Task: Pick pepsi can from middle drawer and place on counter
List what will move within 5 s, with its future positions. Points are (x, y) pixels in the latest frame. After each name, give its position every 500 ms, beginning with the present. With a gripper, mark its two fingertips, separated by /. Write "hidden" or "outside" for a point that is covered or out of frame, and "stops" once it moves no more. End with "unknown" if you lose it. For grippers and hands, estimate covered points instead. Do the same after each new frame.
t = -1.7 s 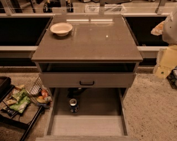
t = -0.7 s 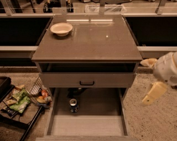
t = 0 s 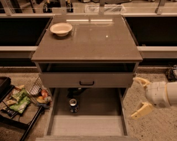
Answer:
blue pepsi can: (74, 106) (74, 106) (74, 106) (74, 106) (74, 106) (74, 106) (74, 106) (74, 106) (74, 106) (69, 109) (69, 111)
robot gripper: (128, 118)/(133, 79) (124, 123)/(131, 86) (114, 125)/(123, 91) (101, 127)/(112, 95) (89, 124)/(101, 96) (79, 119)/(92, 94) (74, 118)/(86, 93) (69, 117)/(80, 94) (64, 117)/(73, 96) (62, 112)/(68, 101) (63, 113)/(67, 104)

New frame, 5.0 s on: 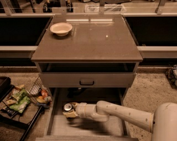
blue pepsi can: (69, 111) (78, 112) (89, 101) (98, 83) (101, 59) (101, 44) (101, 30) (95, 36) (91, 39) (91, 39) (89, 40)
robot gripper: (63, 113)/(67, 104) (72, 114)/(76, 103) (83, 103)/(88, 92) (92, 83)/(97, 72) (95, 56)/(101, 48) (95, 42)/(101, 34) (95, 27)/(101, 21) (88, 34)/(94, 27) (84, 39)/(90, 29) (83, 39)/(89, 29) (81, 42)/(92, 29)

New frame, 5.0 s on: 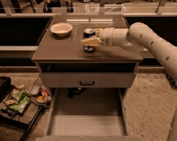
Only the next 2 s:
robot gripper: (81, 42)/(92, 29) (82, 45)/(96, 26) (93, 45)/(107, 21) (108, 43)/(123, 15) (124, 42)/(138, 9)

